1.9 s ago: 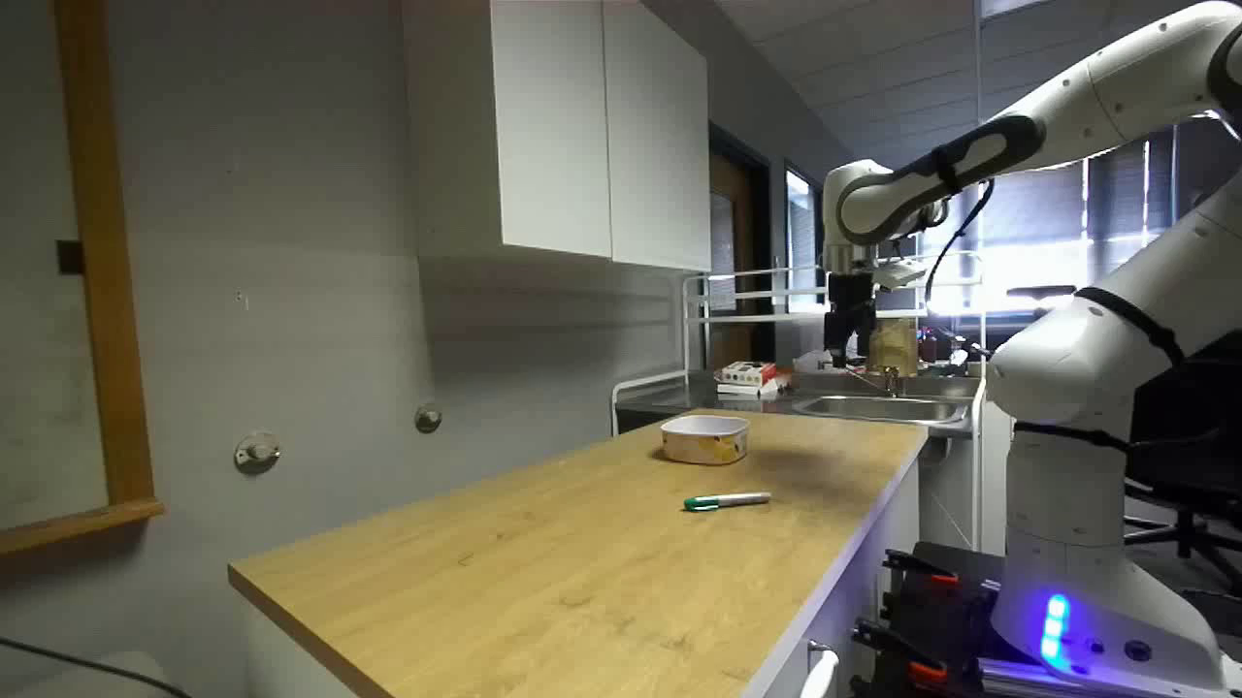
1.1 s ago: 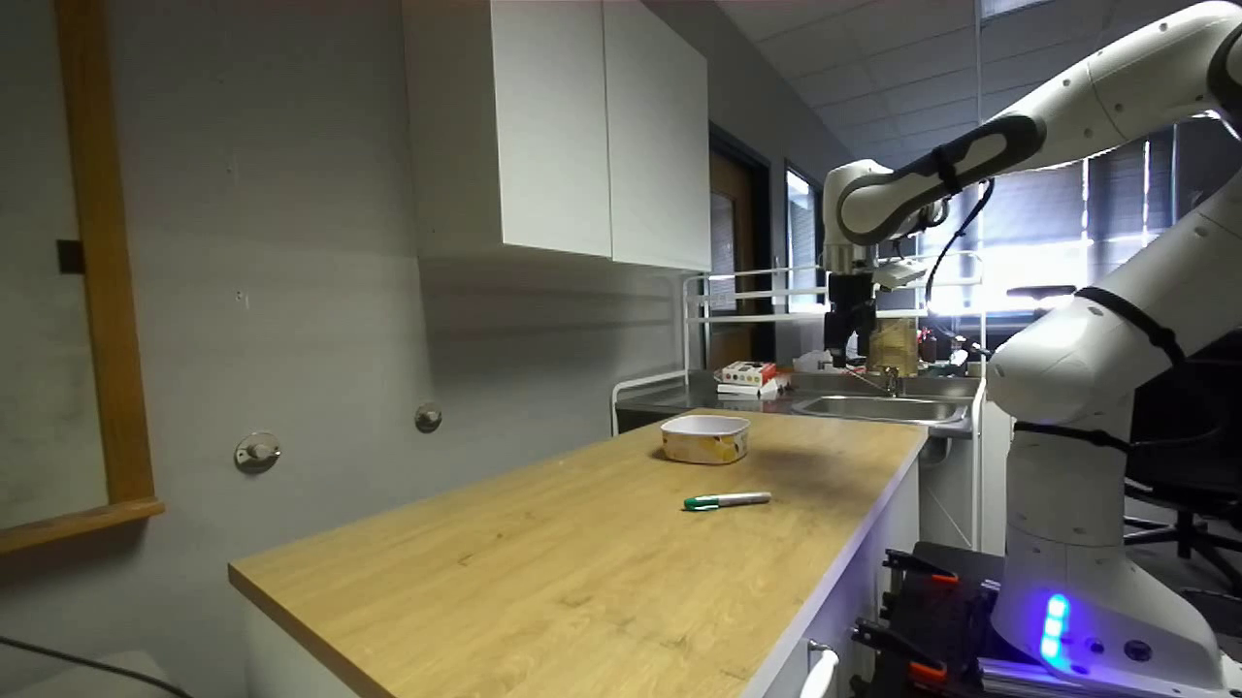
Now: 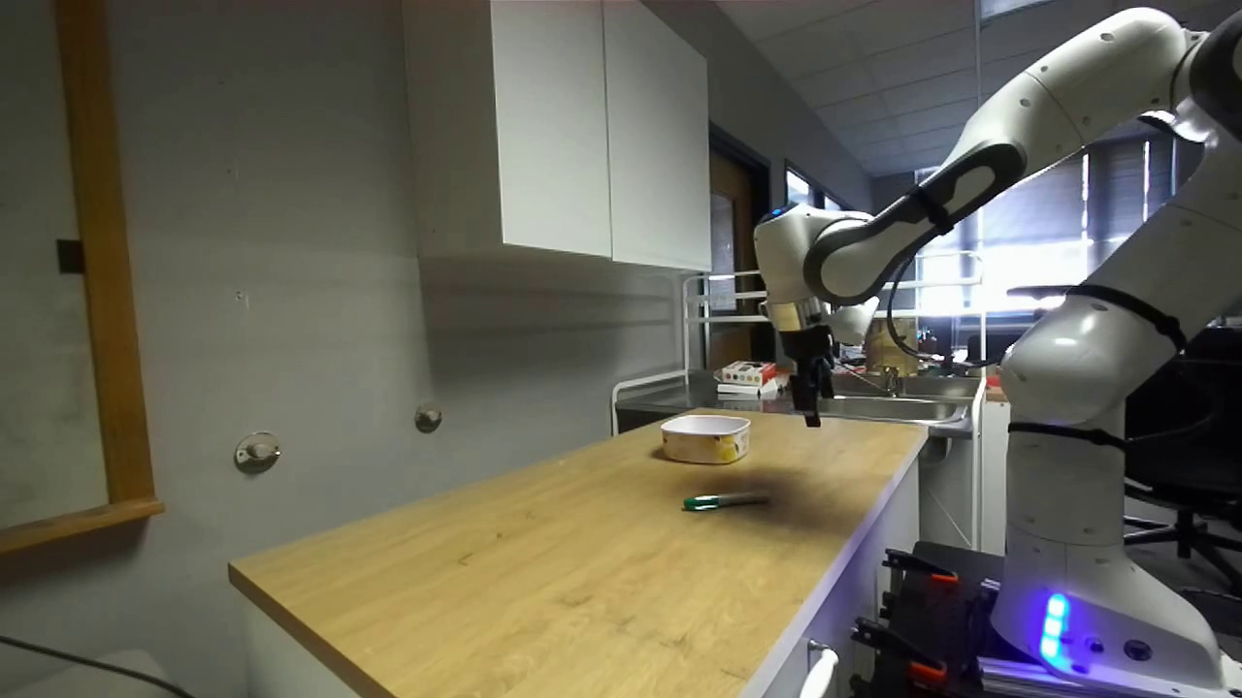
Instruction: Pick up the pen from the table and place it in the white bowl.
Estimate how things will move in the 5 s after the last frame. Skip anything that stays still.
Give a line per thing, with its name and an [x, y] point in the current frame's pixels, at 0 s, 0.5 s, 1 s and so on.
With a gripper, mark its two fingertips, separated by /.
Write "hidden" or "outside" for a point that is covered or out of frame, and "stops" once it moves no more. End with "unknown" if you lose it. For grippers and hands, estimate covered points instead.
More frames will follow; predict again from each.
marker pen with green cap: [726, 500] [726, 500] [726, 500] [726, 500] [726, 500] [721, 499] [716, 499] [712, 496] [706, 489] [683, 484] [671, 490]
gripper: [827, 394]/[814, 421] [811, 428]/[810, 465] [813, 429]/[813, 463] [788, 440]/[803, 468] [753, 455]/[780, 480] [715, 469]/[744, 490] [712, 491]/[737, 508] [716, 498]/[726, 505] [721, 501]/[723, 502] [709, 486]/[711, 488] [702, 464]/[705, 466]

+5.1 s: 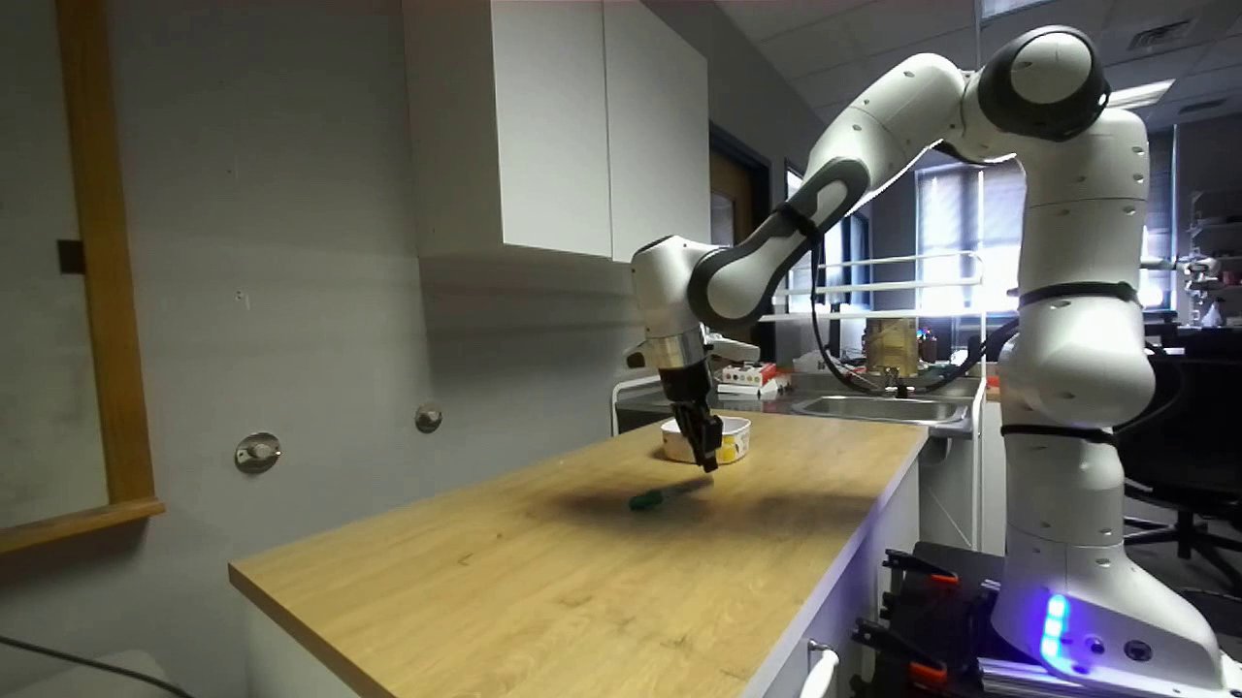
marker pen with green cap: [670, 493] [677, 500] [677, 500] [677, 500] [677, 500] [675, 496] [671, 487] [680, 469] [701, 441] [705, 417] [703, 397]
gripper: [703, 461]/[710, 466] [699, 465]/[724, 482] [670, 477]/[703, 495] [651, 474]/[685, 489] [656, 492]/[688, 504] [658, 497]/[672, 503] [662, 498]/[665, 500] [671, 481]/[674, 483] [691, 442]/[694, 444] [697, 429]/[699, 432] [694, 398]/[697, 401]

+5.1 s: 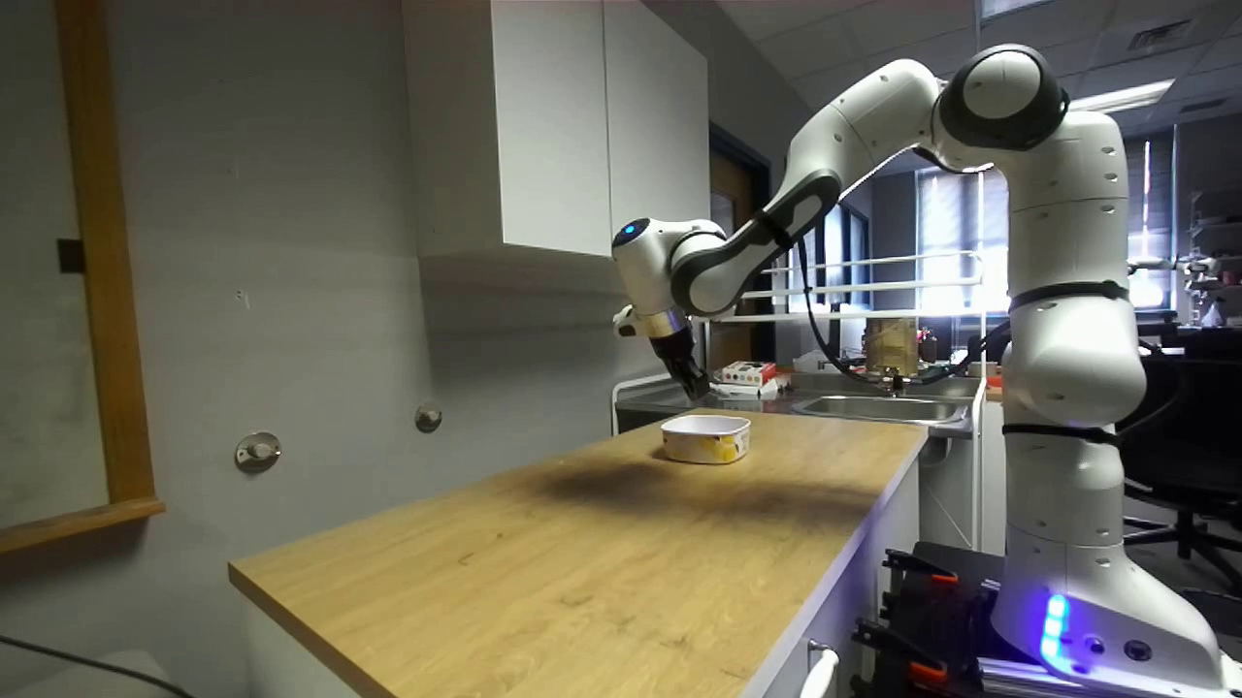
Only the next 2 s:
gripper: [693, 394]/[696, 397] [689, 392]/[692, 395] [697, 402]/[699, 403] [701, 419]/[704, 420] [698, 423]/[711, 430]

